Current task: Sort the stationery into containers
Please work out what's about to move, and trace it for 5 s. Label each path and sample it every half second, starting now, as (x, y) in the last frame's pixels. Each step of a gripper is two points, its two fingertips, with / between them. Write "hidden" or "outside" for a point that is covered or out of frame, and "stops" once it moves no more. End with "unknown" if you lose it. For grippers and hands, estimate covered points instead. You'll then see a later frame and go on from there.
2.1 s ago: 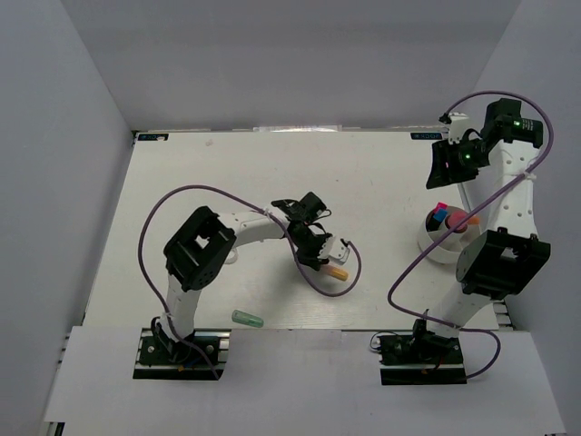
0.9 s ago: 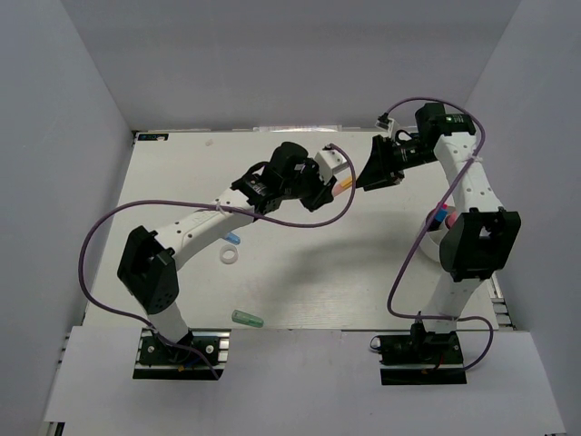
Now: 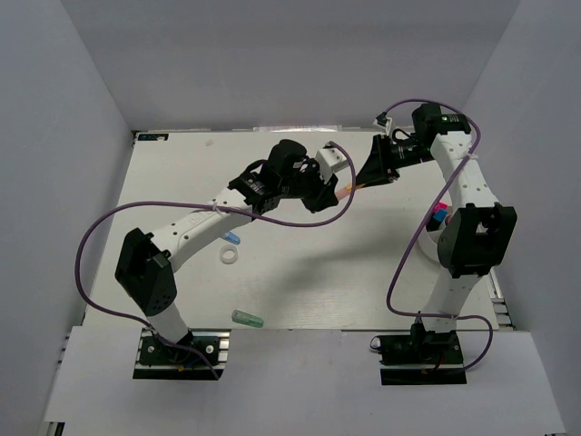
orange translucent highlighter: (348, 190) (357, 186) (405, 173) (468, 178) (470, 199) (469, 202) (468, 203) hidden hidden hidden hidden
robot's left gripper: (335, 196)/(338, 202) (325, 186)/(342, 210) (303, 183)/(322, 204) (307, 185)/(325, 203) (312, 189)/(329, 207) (314, 189)/(331, 206) (314, 189)/(331, 207) (313, 189)/(331, 206) (298, 185)/(319, 195) (223, 179)/(241, 191) (217, 216)/(220, 232)
robot's right gripper: (353, 183)/(356, 185) (354, 184)/(356, 185) (412, 157)/(417, 155) (473, 167)/(480, 166) (473, 189)/(479, 187) (472, 192)/(478, 191) (470, 195)/(476, 193) (466, 197)/(478, 194) (473, 180)/(488, 175) (411, 170)/(425, 164) (377, 178)/(388, 171)

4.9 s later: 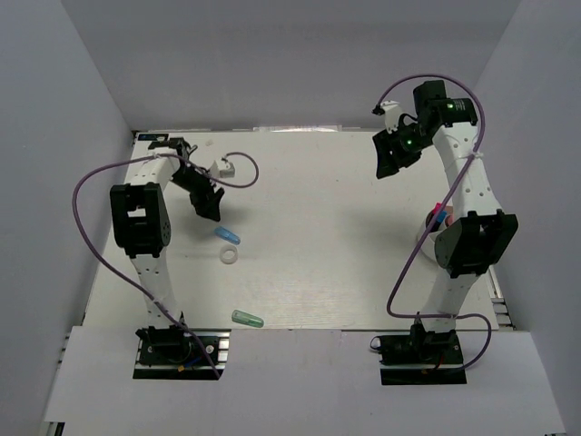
blue translucent highlighter: (227, 235) (227, 235) (227, 235) (228, 237) (247, 227) (275, 206) (303, 187) (328, 203) (332, 202) (338, 202) (337, 201)
robot's left gripper: (216, 205)/(221, 220) (220, 218)/(220, 239) (223, 216)/(219, 236) (228, 228)/(223, 242) (236, 224)/(234, 231) (259, 173)/(261, 180) (306, 183)/(308, 191) (328, 200)/(329, 208) (330, 199)/(331, 208) (335, 199)/(336, 208) (337, 198)/(337, 207)
robot's right gripper: (378, 176)/(390, 169) (373, 181)/(384, 174) (370, 184)/(381, 176) (369, 184)/(380, 177) (372, 179)/(382, 172) (362, 174)/(373, 169) (341, 170)/(349, 174) (336, 187)/(343, 194) (337, 196)/(343, 202) stops

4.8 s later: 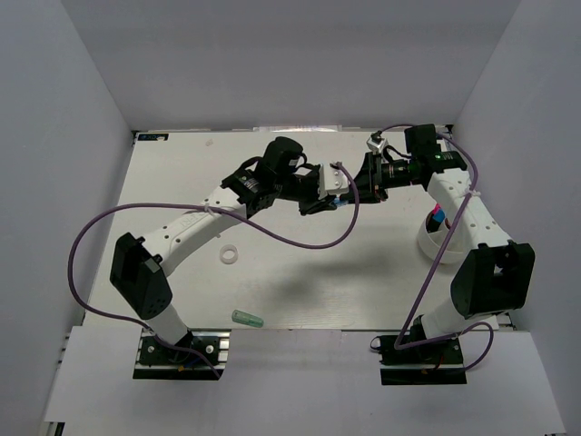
blue translucent highlighter: (339, 202) (336, 201) (363, 180) (424, 167) (469, 195) (481, 222) (479, 228) (476, 227) (467, 238) stops
robot's left gripper: (337, 199)/(337, 207) (338, 197)/(339, 205) (336, 189)/(341, 219) (308, 180)/(320, 203) (311, 188)/(322, 209) (313, 197)/(324, 216) (309, 198)/(321, 216) (307, 198)/(320, 216) (295, 203)/(309, 221) (263, 249)/(258, 274) (239, 293)/(225, 319)
robot's right gripper: (339, 198)/(341, 200) (339, 201)/(341, 203) (355, 193)/(356, 194) (434, 149)/(437, 149) (477, 197)/(481, 197) (479, 233)/(483, 233) (482, 231)/(486, 231) (479, 232)/(482, 231) (473, 225)/(488, 224) (468, 203)/(482, 201) (452, 202)/(465, 200)

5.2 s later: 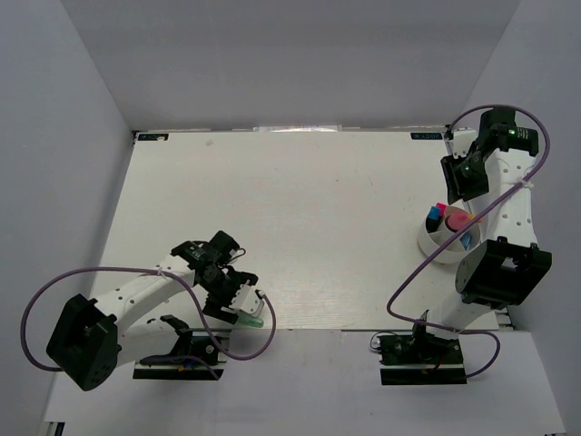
green translucent highlighter: (247, 319) (247, 319) hidden hidden hidden (355, 203) (359, 194) (361, 193) (368, 191) (391, 183) (461, 194)
robot's left gripper: (242, 294)/(229, 319) (249, 305)/(237, 328) (256, 307)/(253, 315) (295, 252)/(296, 261) (339, 197)/(343, 206) (347, 200)/(351, 209) (352, 189)/(356, 198) (356, 187)/(360, 196) (357, 190)/(361, 198) (325, 189)/(342, 215) (278, 196)/(298, 210)
robot's right gripper: (450, 202)/(464, 199) (449, 204)/(463, 201) (448, 204)/(461, 201) (417, 170)/(433, 169) (380, 177)/(388, 182) (367, 182)/(374, 187) (364, 187)/(369, 192) (360, 189)/(363, 193) (362, 189)/(363, 189) (377, 187)/(379, 187) (461, 192)/(465, 191)

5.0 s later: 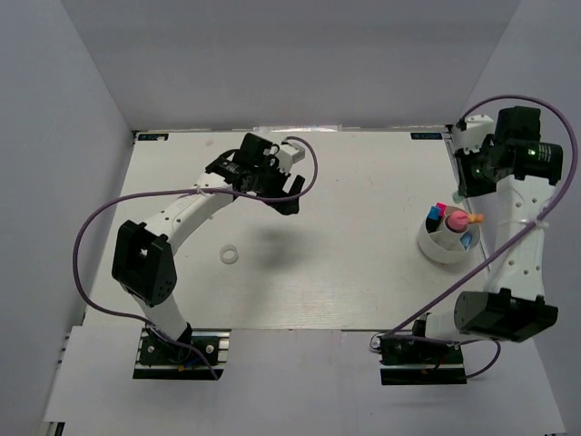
green translucent highlighter: (460, 193) (488, 229) (486, 232) (479, 232) (472, 236) (468, 239) (468, 239) (468, 239) (468, 239) (468, 239) hidden
white tape roll: (229, 254) (229, 254) (229, 254) (229, 254) (229, 254) (229, 254) (229, 254) (229, 254) (229, 254) (237, 248) (271, 224)
robot's left gripper: (278, 196)/(298, 210) (290, 194)/(308, 208) (291, 189)/(308, 204) (291, 190)/(308, 205) (289, 189)/(307, 202) (259, 190)/(279, 199) (211, 221)/(219, 224) (209, 238)/(220, 244) (218, 244)/(227, 249) (222, 251)/(226, 253) (267, 213)/(268, 213)
robot's right gripper: (461, 192)/(465, 191) (487, 231)/(491, 230) (485, 228)/(489, 227) (480, 227)/(484, 226) (473, 227)/(481, 227) (477, 198)/(487, 197) (435, 194)/(442, 192) (417, 198)/(423, 198) (417, 198)/(423, 198) (424, 175)/(429, 174) (363, 178)/(370, 160)

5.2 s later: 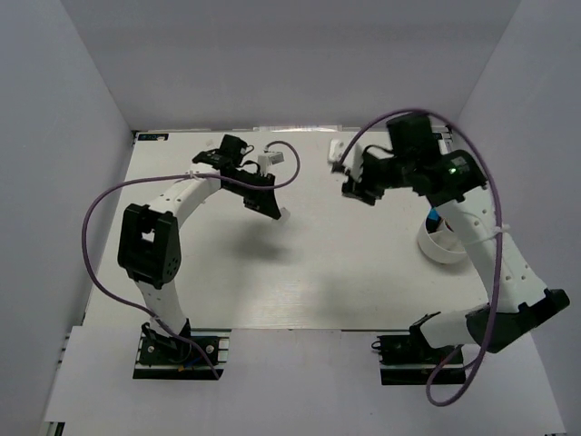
white tape roll: (281, 216) (283, 247) hidden hidden hidden hidden hidden hidden hidden (434, 239) (434, 238)
robot's left gripper: (280, 217)/(280, 218) (285, 249)/(286, 249) (288, 262)/(288, 262) (289, 264)/(289, 264) (289, 263)/(290, 264) (284, 256)/(293, 258) (270, 224)/(278, 224) (267, 221)/(276, 219) (266, 228)/(276, 227) stops
robot's right gripper: (342, 194)/(344, 175) (305, 263)/(296, 247) (297, 274)/(286, 258) (292, 269)/(283, 257) (290, 266)/(286, 260) (292, 268)/(288, 262) (318, 277)/(315, 271) (360, 234)/(362, 229) (415, 230)/(417, 226) (441, 244)/(444, 239) (447, 239)/(450, 234)

